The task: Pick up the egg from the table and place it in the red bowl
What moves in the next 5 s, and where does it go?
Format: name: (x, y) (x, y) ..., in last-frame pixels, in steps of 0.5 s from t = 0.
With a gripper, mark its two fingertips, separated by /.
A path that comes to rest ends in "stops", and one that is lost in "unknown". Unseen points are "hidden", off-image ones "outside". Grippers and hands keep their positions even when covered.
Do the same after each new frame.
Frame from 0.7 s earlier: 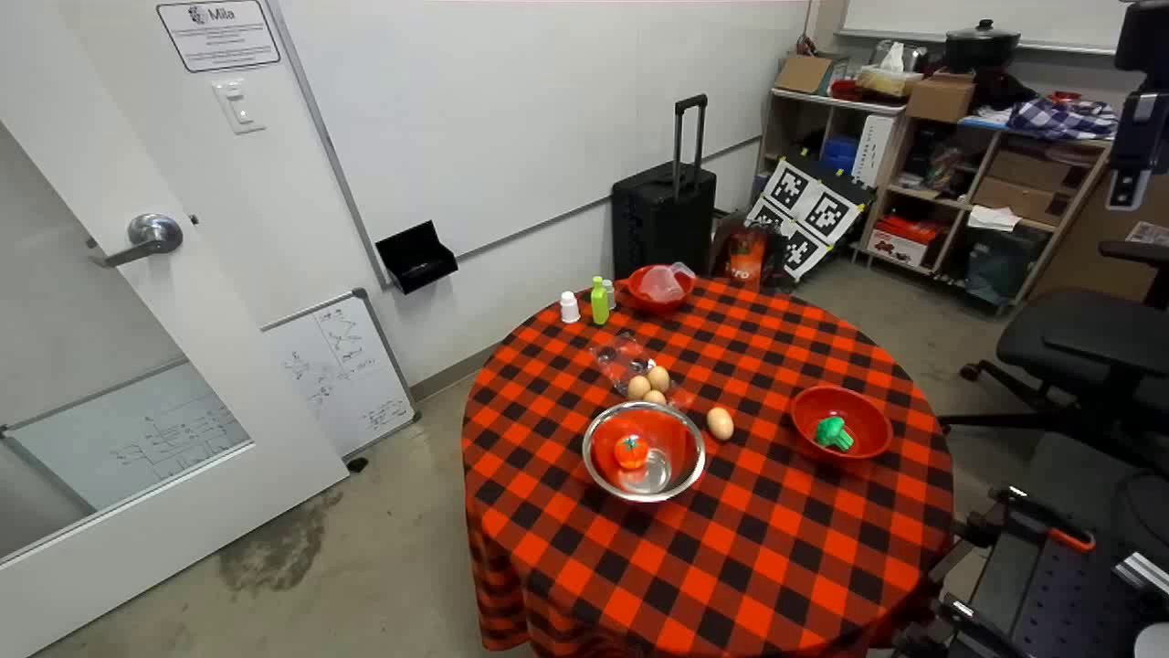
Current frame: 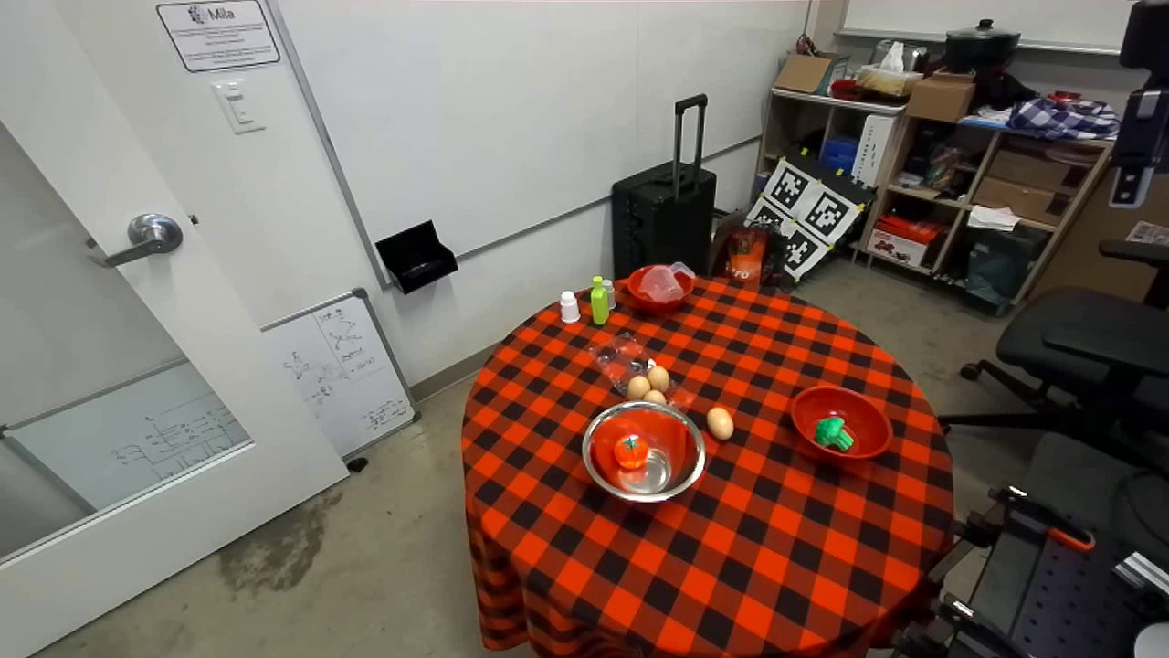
gripper: (1156, 169)/(1123, 202) (1107, 174)/(1086, 205) (962, 247)/(938, 273) (867, 290)/(826, 307) (792, 328)/(745, 345) (755, 351)/(705, 364) (755, 365)/(705, 376) (758, 385)/(709, 396) (762, 404)/(715, 417) (752, 407)/(706, 419) (745, 412)/(703, 423)

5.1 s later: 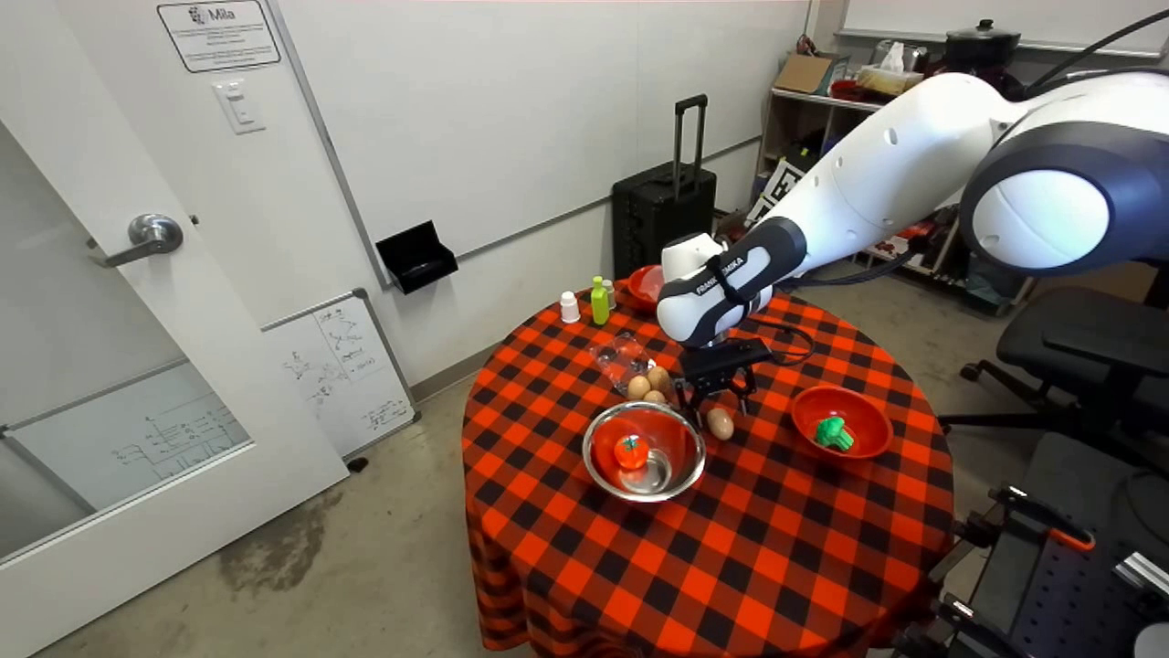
brown egg: (720, 424) (722, 422) (727, 411) (752, 379) (813, 362) (861, 386) (874, 408) (869, 417) (860, 423) (852, 429) (852, 430)
gripper: (744, 414)/(704, 424) (735, 421)/(713, 427) (736, 414)/(713, 419) (762, 376)/(738, 379) (827, 362)/(799, 364) (881, 387)/(851, 389) (892, 410)/(863, 413) (888, 415)/(860, 421) (882, 411)/(856, 418) (890, 403)/(847, 415) (889, 392)/(838, 407)

